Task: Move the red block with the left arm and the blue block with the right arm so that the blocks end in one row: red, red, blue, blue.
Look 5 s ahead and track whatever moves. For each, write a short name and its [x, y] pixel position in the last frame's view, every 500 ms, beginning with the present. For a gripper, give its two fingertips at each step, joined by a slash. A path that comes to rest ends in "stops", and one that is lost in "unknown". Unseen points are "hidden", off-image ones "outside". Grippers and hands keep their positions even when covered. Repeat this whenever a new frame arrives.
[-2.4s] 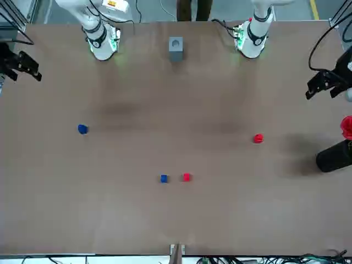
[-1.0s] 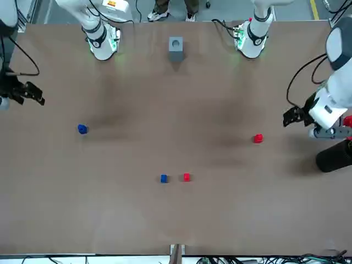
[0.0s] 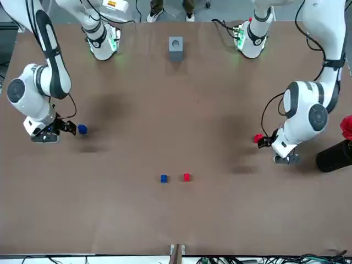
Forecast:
blue block: [83, 129] [83, 129] [83, 129] [83, 129] [82, 130] [82, 130] [82, 130] [83, 130] [88, 133] [93, 137] [98, 142]
red block: [259, 139] [258, 140] [259, 139] [258, 140] [258, 143] [257, 147] [250, 159] [243, 167] [236, 173] [228, 176] [219, 178]
left gripper: [75, 134]/[58, 134] [84, 131]/[74, 130] [85, 130]/[79, 130] [85, 129]/[79, 129] [85, 129]/[78, 130] [85, 129]/[78, 130] [85, 129]/[78, 130] [86, 129]/[80, 130] [91, 132]/[84, 133] [96, 136]/[89, 137] [101, 140]/[95, 142]
right gripper: [259, 147]/[273, 145] [254, 141]/[264, 141] [255, 140]/[263, 139] [255, 138]/[262, 139] [255, 141]/[262, 143] [255, 144]/[261, 146] [248, 157]/[254, 159] [242, 164]/[247, 166] [234, 171]/[240, 173] [225, 173]/[231, 175] [215, 176]/[222, 178]

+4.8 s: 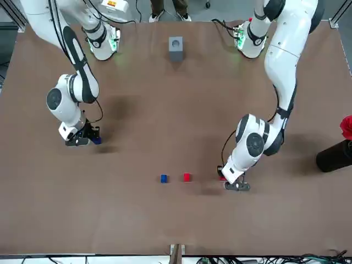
blue block: [96, 140] [102, 146] [109, 152] [116, 158] [122, 164] [128, 170] [133, 173] [139, 174] stops
red block: [223, 177] [214, 180] [212, 181] stops
left gripper: [99, 138]/[92, 140] [105, 144]/[98, 146] [112, 151]/[105, 152] [118, 157]/[112, 158] [125, 163]/[118, 164] [131, 170]/[125, 170] [137, 173]/[130, 172] [142, 175]/[135, 173] [145, 176]/[136, 173] [143, 175]/[131, 173] [121, 164]/[103, 161]
right gripper: [219, 175]/[226, 177] [211, 178]/[218, 180] [209, 180]/[216, 181] [208, 180]/[215, 182] [207, 180]/[214, 182] [205, 180]/[214, 182] [217, 175]/[229, 175] [232, 169]/[247, 168] [270, 143]/[291, 140] [296, 114]/[321, 111] [299, 103]/[324, 101]

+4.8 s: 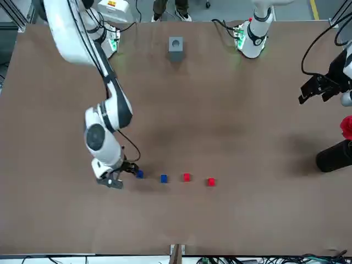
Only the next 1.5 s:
left gripper: [137, 174]/[123, 172] [97, 145]/[75, 141] [58, 102]/[34, 97] [36, 85]/[11, 82]
right gripper: [300, 103]/[325, 101] [298, 104]/[323, 101] [297, 104]/[322, 102] [293, 104]/[318, 103]

